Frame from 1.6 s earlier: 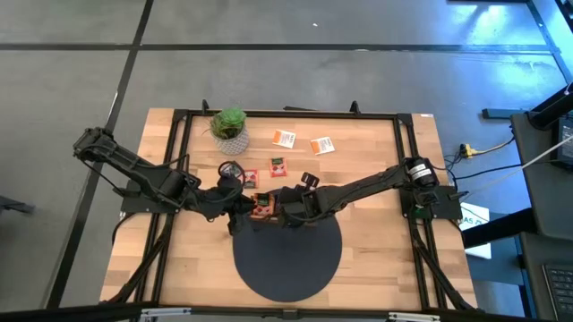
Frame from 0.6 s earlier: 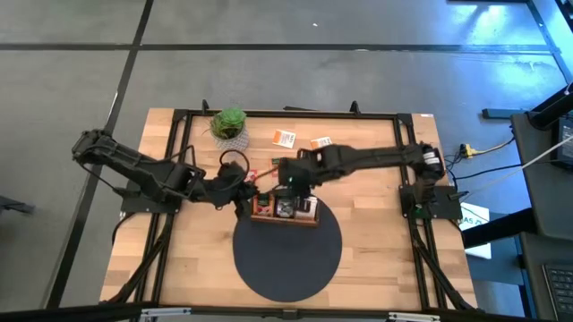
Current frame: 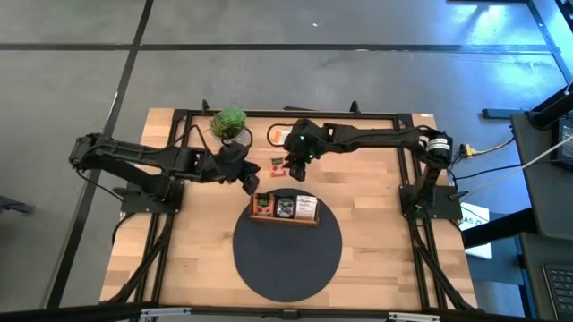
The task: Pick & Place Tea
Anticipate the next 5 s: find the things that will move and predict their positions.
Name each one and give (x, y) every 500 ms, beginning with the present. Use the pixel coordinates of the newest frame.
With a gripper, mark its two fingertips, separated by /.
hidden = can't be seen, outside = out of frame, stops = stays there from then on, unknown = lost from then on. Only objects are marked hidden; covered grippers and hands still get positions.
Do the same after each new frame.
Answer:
orange tea bag: (278, 167) (278, 167) (278, 167) (278, 167) (278, 167) (277, 167) (275, 166) (274, 163) (272, 165) (270, 186) (267, 206)
robot's left gripper: (259, 167)/(261, 169) (255, 161)/(257, 163) (271, 160)/(274, 162) (276, 152)/(281, 155) (273, 152)/(279, 155) (272, 160)/(277, 164) (266, 162)/(271, 166) (268, 165)/(270, 167) (273, 151)/(273, 152) (269, 176)/(269, 176) (267, 200)/(267, 200)
robot's right gripper: (283, 167)/(285, 161) (280, 161)/(282, 155) (299, 163)/(301, 157) (311, 151)/(313, 145) (312, 146)/(314, 140) (312, 146)/(314, 140) (312, 146)/(315, 141) (312, 146)/(315, 141) (312, 146)/(315, 141) (312, 147)/(315, 141) (316, 152)/(319, 146)

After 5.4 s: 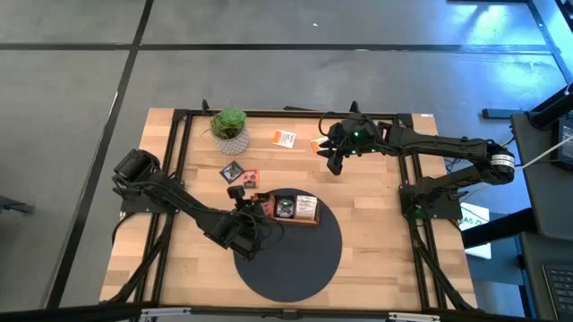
robot's left gripper: (261, 200)/(261, 200) (262, 202)/(262, 202) (261, 208)/(261, 208) (261, 208)/(261, 209) (259, 201)/(261, 205) (262, 199)/(265, 202) (263, 200)/(265, 203) (258, 202)/(261, 206) (255, 196)/(257, 200) (259, 180)/(261, 183) (276, 148)/(278, 150)
robot's right gripper: (317, 152)/(319, 146) (317, 152)/(319, 146) (316, 152)/(319, 145) (316, 152)/(319, 145) (316, 152)/(319, 146) (316, 152)/(318, 145) (316, 152)/(318, 145) (316, 152)/(318, 145) (316, 152)/(318, 145) (313, 148)/(316, 142) (328, 138)/(333, 134)

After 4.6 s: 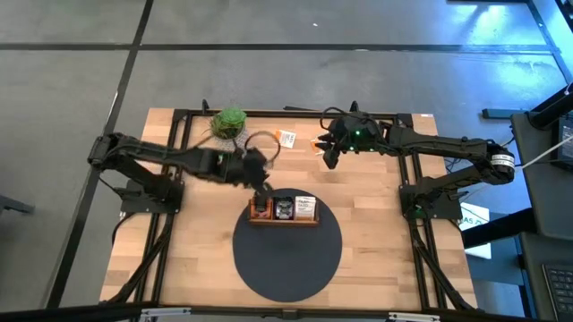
white and orange tea bag: (322, 146) (322, 146) (322, 146) (324, 145) (326, 145) (322, 157) (310, 183) (305, 206) (305, 207) stops
robot's left gripper: (266, 175)/(268, 178) (278, 144)/(280, 147) (279, 140)/(281, 142) (279, 140)/(280, 142) (279, 141)/(281, 144) (277, 141)/(278, 144) (277, 159)/(279, 162) (276, 179)/(277, 182) stops
robot's right gripper: (314, 145)/(317, 139) (329, 137)/(334, 134) (326, 147)/(332, 145) (331, 148)/(335, 147) (334, 148)/(334, 148) (328, 148)/(328, 148) (320, 183)/(320, 183) (314, 205)/(314, 205) (310, 211)/(310, 211) (309, 212)/(309, 211) (306, 210)/(305, 202)

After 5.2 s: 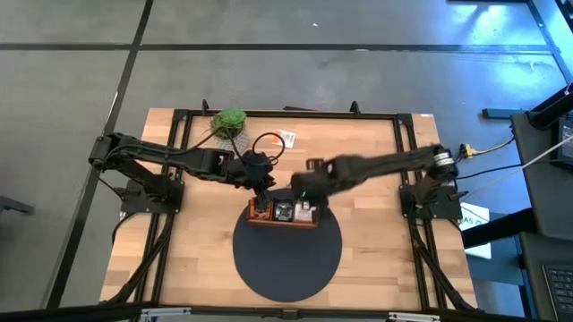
white and orange tea bag: (284, 139) (284, 139) (284, 139) (284, 139) (284, 139) (284, 139) (287, 145) (291, 156) (295, 166) (308, 173) (311, 174)
robot's left gripper: (275, 180)/(276, 184) (279, 167)/(281, 170) (278, 143)/(279, 144) (282, 135)/(282, 135) (280, 138)/(280, 138) (272, 145)/(272, 145) (284, 136)/(284, 136) (279, 147)/(279, 147) (290, 171)/(290, 171) (306, 179)/(306, 179) (311, 177)/(311, 177)
robot's right gripper: (308, 200)/(307, 192) (314, 172)/(316, 165) (317, 160)/(320, 154) (315, 143)/(318, 138) (315, 141)/(319, 136) (316, 141)/(320, 136) (316, 143)/(320, 138) (316, 144)/(320, 138) (316, 148)/(321, 144) (323, 173)/(328, 171) (322, 170)/(327, 169)

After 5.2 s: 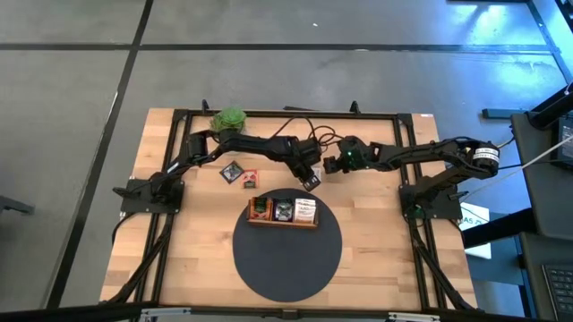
white and orange tea bag: (311, 174) (311, 174) (312, 174) (314, 173) (314, 173) (314, 175) (316, 181) (308, 202) (306, 209) (305, 214) (305, 215)
robot's left gripper: (312, 181)/(312, 181) (306, 166)/(306, 166) (303, 175)/(303, 176) (305, 176)/(305, 176) (305, 176)/(305, 176) (306, 157)/(306, 157) (294, 159)/(294, 159) (273, 180)/(273, 180) (275, 208)/(275, 208) stops
robot's right gripper: (323, 166)/(329, 166) (323, 166)/(330, 165) (321, 175)/(328, 174) (316, 177)/(323, 177) (320, 179)/(320, 179) (319, 176)/(319, 176) (326, 181)/(326, 181) (318, 209)/(318, 209) (315, 216)/(315, 216) stops

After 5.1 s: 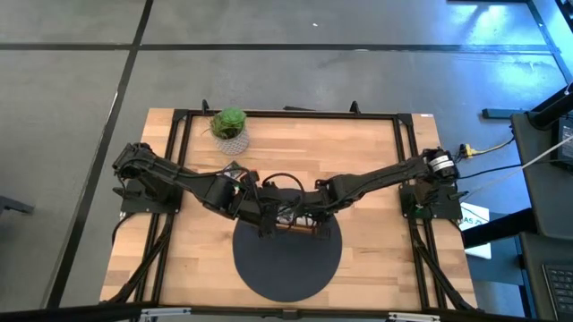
orange tea bag: (250, 179) hidden hidden (250, 179) (250, 179) (260, 175) (280, 171) (289, 177) (291, 175) stops
robot's left gripper: (275, 204)/(275, 204) (273, 200)/(273, 200) (260, 183)/(260, 183) (246, 176)/(246, 176) (252, 176)/(252, 177) (258, 176)/(259, 179) (277, 171)/(277, 171) (289, 176)/(289, 176) (292, 174)/(292, 174) stops
robot's right gripper: (315, 217)/(315, 215) (319, 195)/(320, 193) (322, 177)/(323, 176) (312, 162)/(313, 160) (316, 145)/(317, 144) (317, 144)/(317, 143) (310, 150)/(310, 149) (304, 169)/(305, 168) (301, 184)/(304, 182) (301, 181)/(308, 180) (302, 180)/(309, 179)

